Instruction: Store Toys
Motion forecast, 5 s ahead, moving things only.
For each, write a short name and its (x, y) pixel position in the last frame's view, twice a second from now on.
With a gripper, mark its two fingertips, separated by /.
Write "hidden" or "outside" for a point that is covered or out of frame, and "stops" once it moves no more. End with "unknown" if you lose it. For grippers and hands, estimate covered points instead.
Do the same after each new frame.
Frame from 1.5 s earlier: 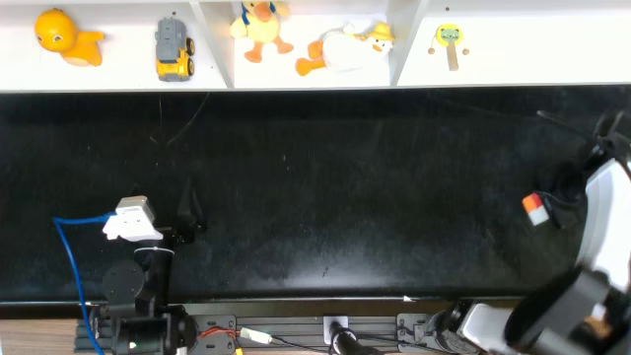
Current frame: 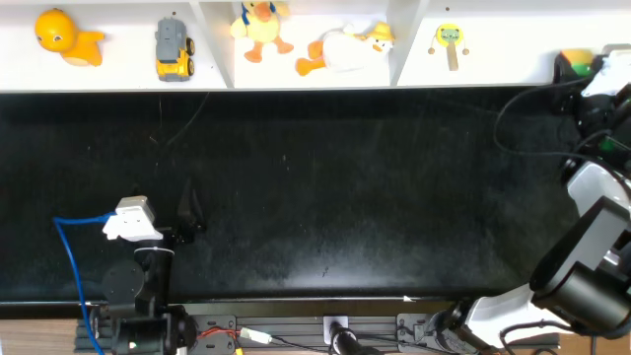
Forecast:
multicolored puzzle cube: (574, 67) (566, 46) (555, 58) (555, 57) (551, 64) stops
robot's right gripper: (561, 55)/(589, 53) (549, 36)/(576, 33) (542, 47)/(567, 46) (539, 46)/(572, 45) (535, 63)/(578, 76) (483, 90)/(543, 83) (464, 97)/(521, 87) (475, 110)/(533, 104) (488, 118)/(555, 117) (484, 163)/(549, 171) (474, 168)/(536, 175)

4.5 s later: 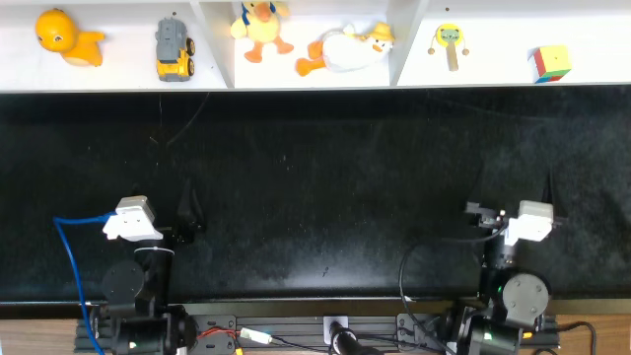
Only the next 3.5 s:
robot's right gripper: (484, 163)/(549, 171) (474, 168)/(536, 175) (444, 172)/(504, 169) (417, 180)/(474, 169) (414, 184)/(468, 172) stops

